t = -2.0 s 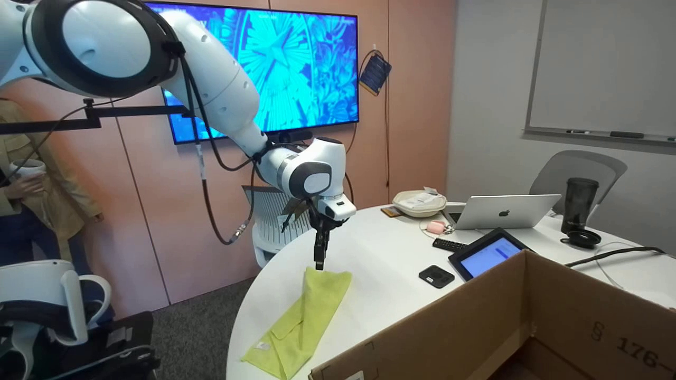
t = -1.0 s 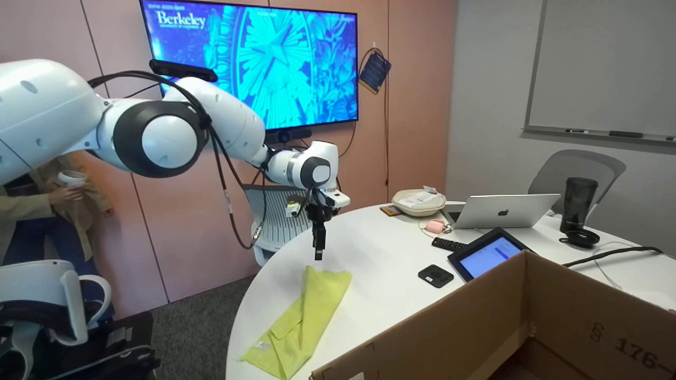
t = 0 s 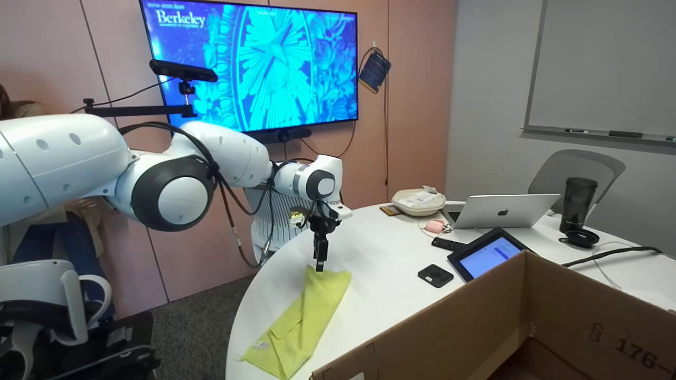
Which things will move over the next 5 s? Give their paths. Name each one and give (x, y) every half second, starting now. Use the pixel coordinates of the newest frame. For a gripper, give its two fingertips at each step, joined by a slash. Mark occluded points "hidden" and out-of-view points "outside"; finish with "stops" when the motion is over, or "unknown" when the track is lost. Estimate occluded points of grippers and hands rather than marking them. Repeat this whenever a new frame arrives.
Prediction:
yellow-green cloth: (301, 323) (301, 323) (301, 323) (301, 323) (301, 323) (302, 320) (302, 317) (308, 313) (309, 311) (304, 314) (296, 320)
gripper: (320, 271)/(318, 259) (318, 274)/(315, 263) (314, 277)/(312, 266) (316, 280)/(314, 266) (318, 282)/(317, 268) (318, 282)/(317, 274) (319, 280)/(319, 279) (330, 273)/(330, 272) (332, 272)/(332, 271) (323, 272)/(323, 272) (305, 274)/(307, 273)

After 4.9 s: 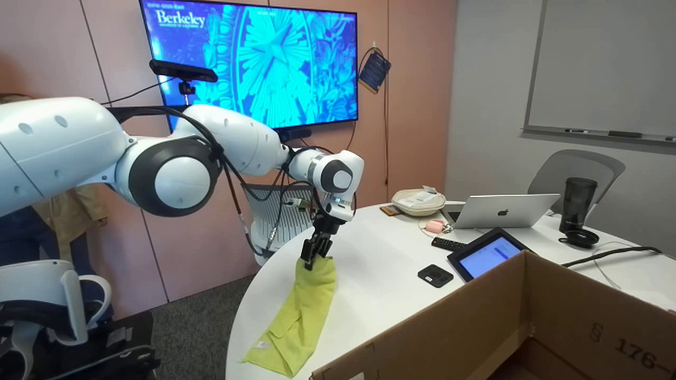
yellow-green cloth: (297, 318) (294, 334) (299, 352) (298, 356) (290, 362) (279, 370) (280, 374) (288, 371) (302, 363) stops
gripper: (308, 271)/(310, 271) (300, 302)/(302, 302) (308, 335)/(309, 335) (306, 343)/(308, 342) (273, 348)/(276, 348) (261, 359)/(263, 359) outside outside/(280, 375) (284, 358)/(316, 344) (311, 325)/(338, 306) (285, 344)/(317, 326)

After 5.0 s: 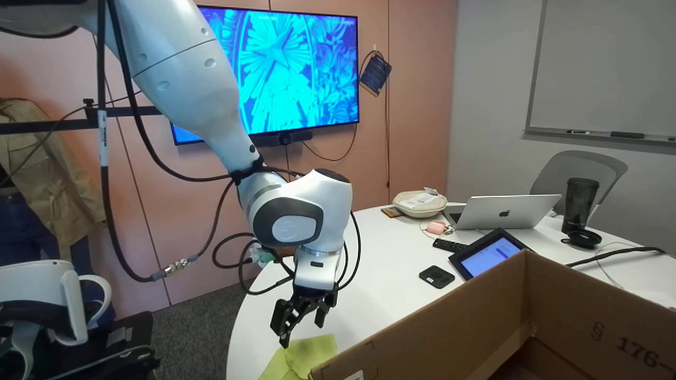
yellow-green cloth: (299, 363) (299, 363) (299, 363) (299, 363) (299, 363) (299, 363) (299, 363) (299, 363) (307, 361) (346, 339) (417, 298)
brown cardboard box: (523, 332) (523, 332) (523, 332) (523, 332) (523, 332) (523, 332) (523, 332) (523, 332) (523, 332) (531, 334) (550, 336)
gripper: (285, 344)/(317, 326) (254, 371)/(294, 356) outside/(289, 376) outside/(307, 372) (299, 358)/(330, 335) (310, 351)/(330, 324) (307, 373)/(325, 342) (309, 370)/(319, 349) (313, 364)/(315, 357) (344, 351)/(345, 347) (411, 301)/(412, 296)

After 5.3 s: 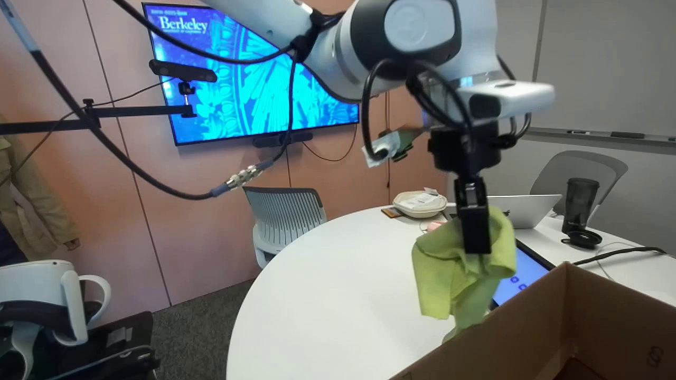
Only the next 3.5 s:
yellow-green cloth: (465, 270) (603, 248) (634, 248) hidden hidden hidden hidden hidden
gripper: (478, 262)/(477, 257) (625, 190)/(620, 186) outside outside outside (650, 180)/(586, 180) (545, 66)/(488, 93) (498, 15)/(440, 48)

